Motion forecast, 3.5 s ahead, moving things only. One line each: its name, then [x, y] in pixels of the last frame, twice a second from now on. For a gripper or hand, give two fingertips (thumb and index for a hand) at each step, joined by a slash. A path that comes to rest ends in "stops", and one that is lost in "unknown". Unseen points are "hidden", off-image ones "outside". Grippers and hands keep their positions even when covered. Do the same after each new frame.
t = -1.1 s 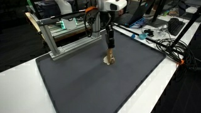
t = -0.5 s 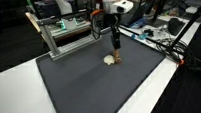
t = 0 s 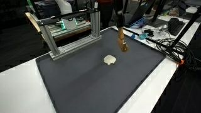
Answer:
wooden dough roller: [122, 40] [103, 23] [97, 22] [98, 22] [92, 24] [90, 22] [87, 21] [86, 23]
human hand: outside [115, 10]/[116, 11] [119, 12]/[120, 13] [123, 12]/[124, 13] [124, 11]/[126, 12] [121, 12]/[123, 13] stops
gripper: [119, 19]/[118, 18] outside [96, 1]/[99, 0] [96, 1]/[100, 1] [89, 4]/[95, 3] [85, 3]/[90, 2] [83, 3]/[88, 2] [81, 5]/[87, 4]

